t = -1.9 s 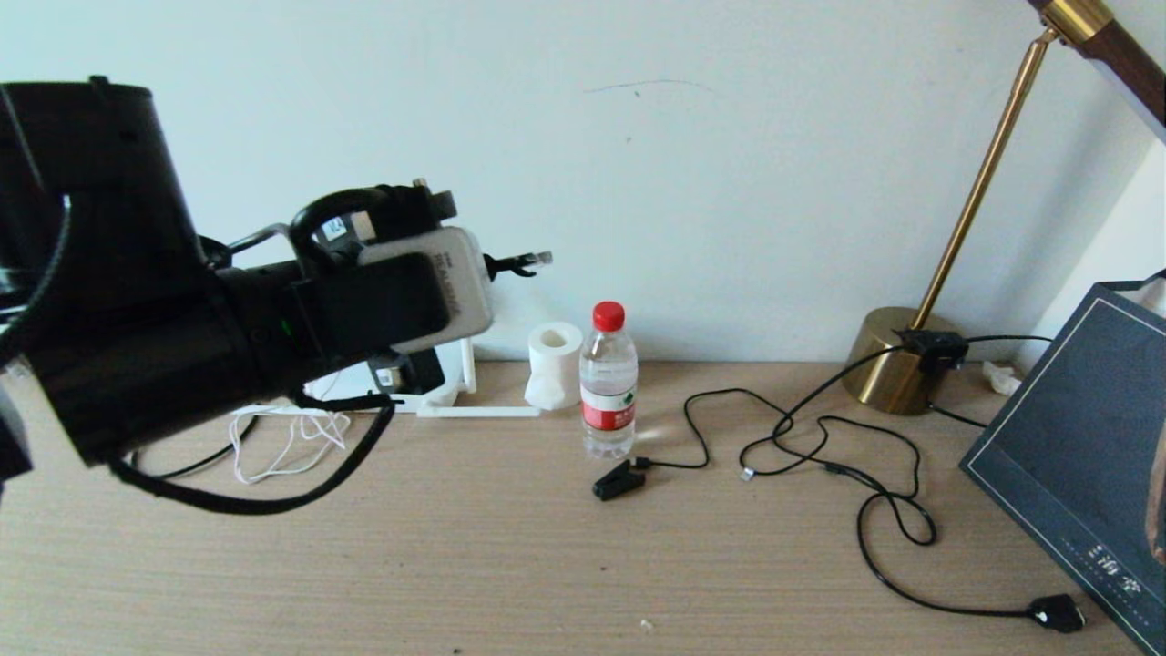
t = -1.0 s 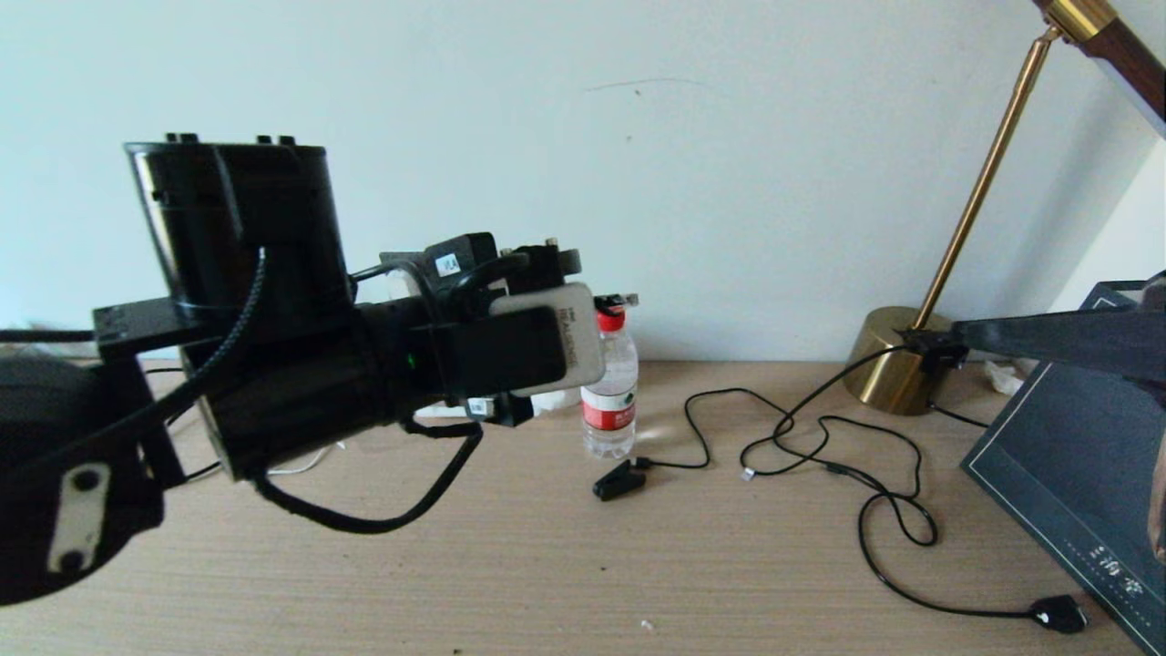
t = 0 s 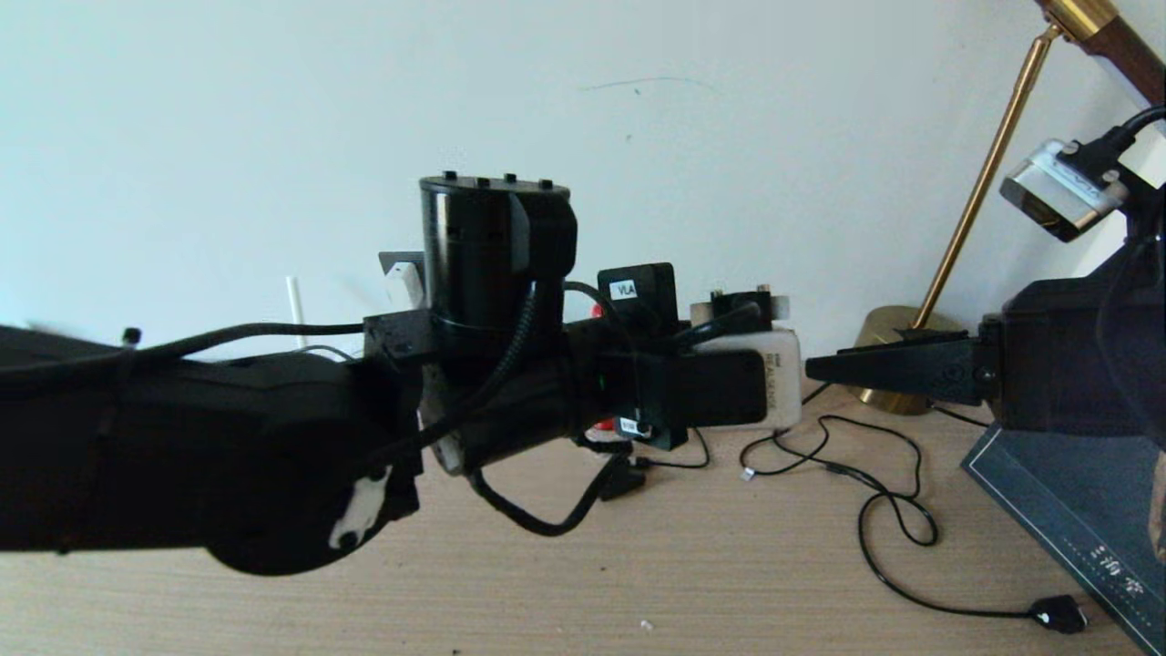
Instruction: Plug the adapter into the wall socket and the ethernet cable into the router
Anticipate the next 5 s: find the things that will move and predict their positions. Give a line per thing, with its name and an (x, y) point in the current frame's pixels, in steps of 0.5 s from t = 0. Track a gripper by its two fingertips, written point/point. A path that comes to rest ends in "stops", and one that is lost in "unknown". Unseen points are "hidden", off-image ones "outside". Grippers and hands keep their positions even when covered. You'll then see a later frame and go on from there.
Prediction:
black ethernet cable with clear plug: hidden hidden hidden hidden hidden hidden (794, 352) (809, 373) (802, 380) (773, 363) (774, 342)
robot's left gripper: (718, 318)/(719, 323) (729, 336)/(730, 340) (742, 338)/(742, 343) (748, 338)/(748, 343) (756, 346)/(756, 350) (754, 356)/(754, 361) (739, 337)/(743, 414) (711, 290)/(724, 418) (748, 270)/(751, 421) (751, 230)/(757, 393) (762, 210)/(769, 380)
robot's right gripper: (817, 355)/(848, 348) (805, 346)/(837, 338) (798, 352)/(832, 344) (792, 356)/(826, 348) (801, 354)/(808, 351) (801, 362)/(804, 361) (817, 348)/(820, 349) (840, 358)/(841, 367) (829, 363)/(828, 377) (795, 342)/(795, 357) (797, 319)/(797, 335)

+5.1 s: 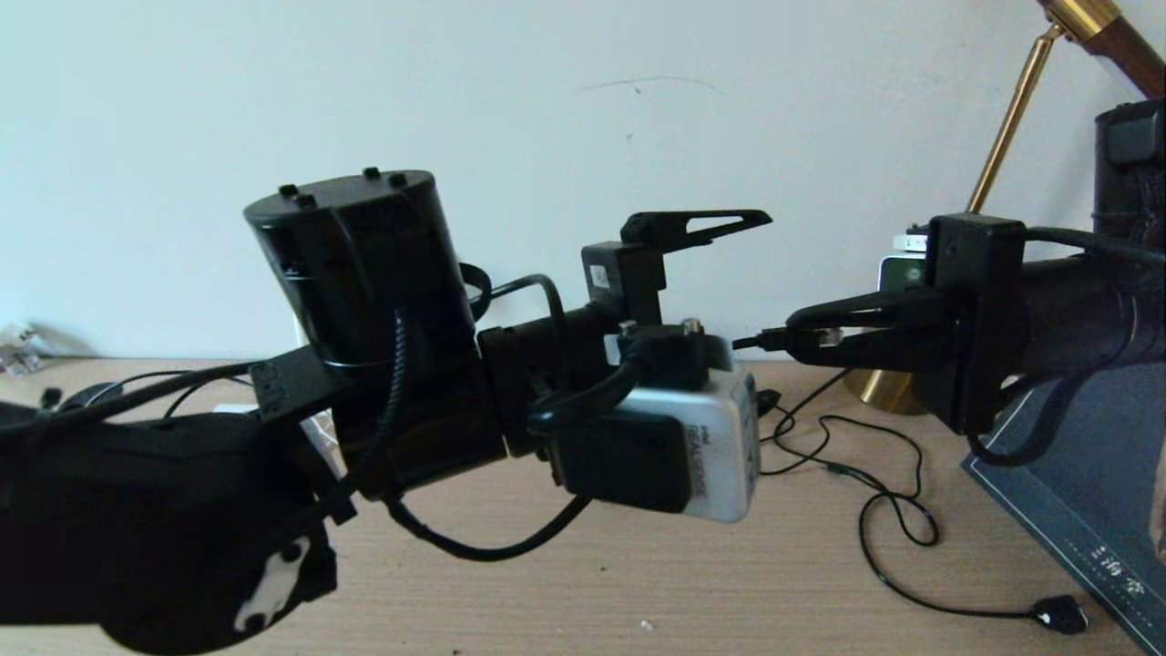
black ethernet cable with clear plug: (774, 339) (793, 339) (800, 333) (794, 338) (791, 339) (792, 344) (730, 367) (637, 398) (551, 422) (478, 451) (415, 504)
robot's left gripper: (762, 212)/(769, 381) (759, 217)/(767, 389) (769, 227)/(774, 404) (775, 227)/(780, 406) (795, 286)/(796, 383) (808, 340)/(808, 348) (790, 361)/(790, 369) (627, 432)/(629, 438) (528, 402)/(532, 404) (451, 449)/(455, 450) (372, 504)/(377, 504)
robot's right gripper: (801, 318)/(801, 334) (823, 318)/(822, 335) (830, 311)/(828, 329) (824, 315)/(823, 332) (821, 317)/(819, 335) (818, 320)/(816, 338) (824, 283)/(815, 373) (885, 235)/(857, 378) (1111, 326)/(1080, 409) outside outside

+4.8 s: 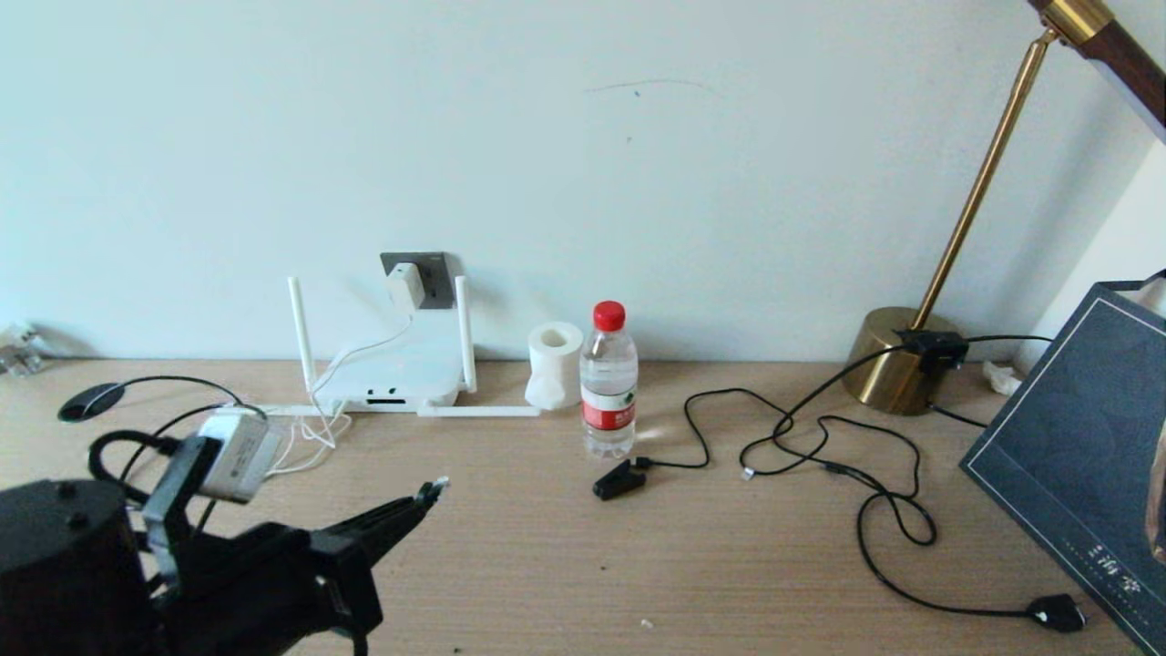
black ethernet cable with clear plug: (430, 492) (394, 523) (374, 543) (350, 555) (322, 541) (332, 536) (350, 525) (338, 516) (334, 507) (336, 506) (339, 515)
robot's left gripper: (405, 489)/(409, 490) (349, 535)/(353, 535) (350, 536)/(354, 536) (327, 550)/(332, 550) (302, 548)/(307, 548) (301, 537)/(306, 537) (325, 524)/(329, 524) (315, 520)/(320, 519) (317, 509)/(321, 508) (322, 504)/(326, 504) (323, 519)/(327, 518)

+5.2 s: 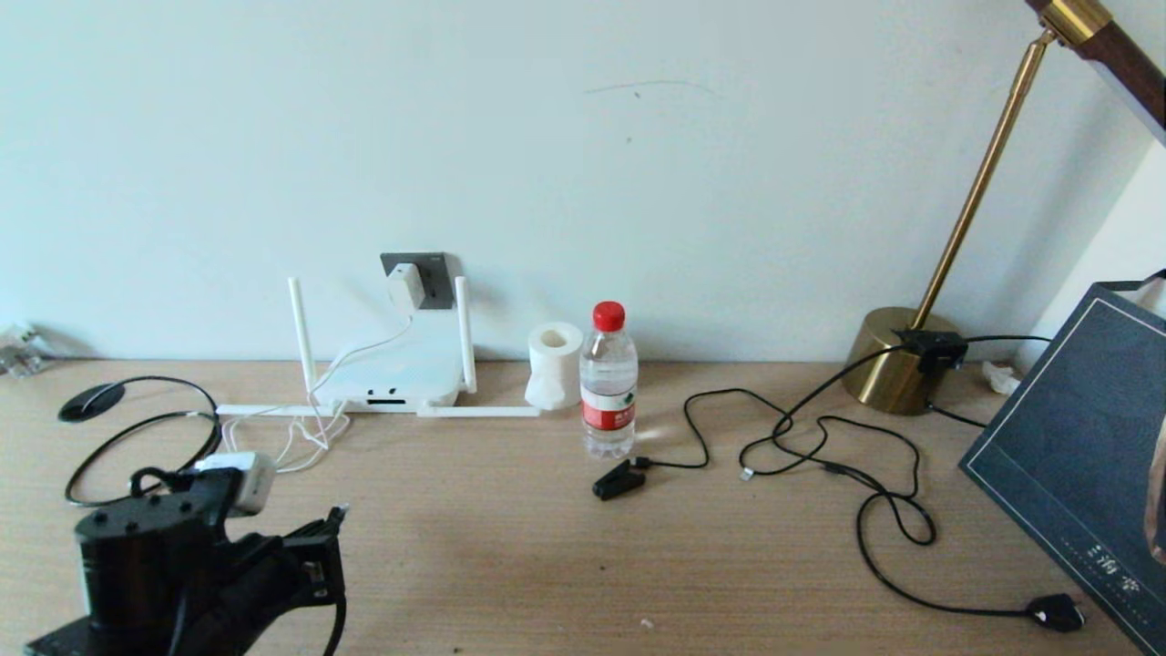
black ethernet cable with clear plug: (337, 516) (346, 500) (349, 483) (352, 495) (353, 485) (376, 449) (388, 432) (390, 426) stops
robot's left gripper: (319, 520)/(323, 520) (329, 506)/(333, 506) (338, 484)/(343, 483) (338, 501)/(343, 501) (345, 489)/(349, 489) (366, 454)/(369, 454) (380, 437)/(384, 437) stops

